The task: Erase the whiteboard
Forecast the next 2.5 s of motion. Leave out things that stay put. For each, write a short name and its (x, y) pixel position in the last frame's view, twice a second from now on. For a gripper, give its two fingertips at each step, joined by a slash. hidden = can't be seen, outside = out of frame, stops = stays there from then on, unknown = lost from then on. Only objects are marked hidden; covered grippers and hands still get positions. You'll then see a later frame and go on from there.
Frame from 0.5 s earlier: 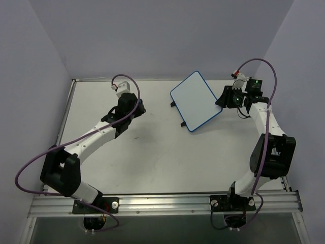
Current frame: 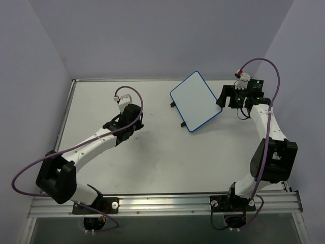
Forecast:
robot's left gripper: (135, 122)/(139, 121) (133, 137)/(137, 137) (129, 145)/(144, 143) (101, 118)/(121, 113) (67, 126)/(88, 119) (63, 129)/(84, 121)
robot's right gripper: (217, 102)/(230, 102) (225, 99)/(244, 99) (227, 108)/(247, 110) (236, 107)/(258, 114) (249, 115)/(274, 123) (258, 125)/(284, 134)

